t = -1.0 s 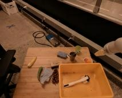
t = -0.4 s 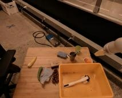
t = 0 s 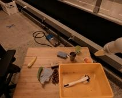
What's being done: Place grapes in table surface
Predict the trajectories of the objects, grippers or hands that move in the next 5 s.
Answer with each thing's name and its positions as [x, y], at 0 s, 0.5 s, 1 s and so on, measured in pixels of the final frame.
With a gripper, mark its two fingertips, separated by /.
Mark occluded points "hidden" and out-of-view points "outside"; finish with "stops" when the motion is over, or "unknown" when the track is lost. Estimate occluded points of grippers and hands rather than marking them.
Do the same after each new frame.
robot's right gripper: [95, 55]/[105, 47] [95, 55]/[105, 47] [95, 55]/[105, 47] [89, 54]/[98, 45] [78, 56]/[84, 46] [78, 56]/[84, 46] [74, 56]/[79, 45] [62, 62]/[64, 49] [61, 69]/[61, 55] [59, 69]/[59, 55] [53, 71]/[53, 59]

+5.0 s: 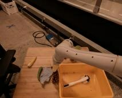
bunch of dark red grapes: [55, 76] [55, 76] [55, 76] [55, 76] [55, 76] [56, 76] [56, 76] [56, 75] [55, 70] [53, 60] [46, 57]
gray cloth: [46, 75] [46, 75] [46, 75] [46, 75] [46, 75] [46, 75] [46, 76] [44, 78] stops
robot's right gripper: [53, 71]/[53, 59] [51, 77]/[52, 65] [50, 78]/[53, 66] [51, 78]/[54, 66] [52, 80]/[56, 69] [52, 82]/[57, 72] [53, 79]/[56, 75] [55, 77]/[55, 76] [54, 71]/[54, 71] [52, 58]/[52, 57] [45, 52]/[46, 51]

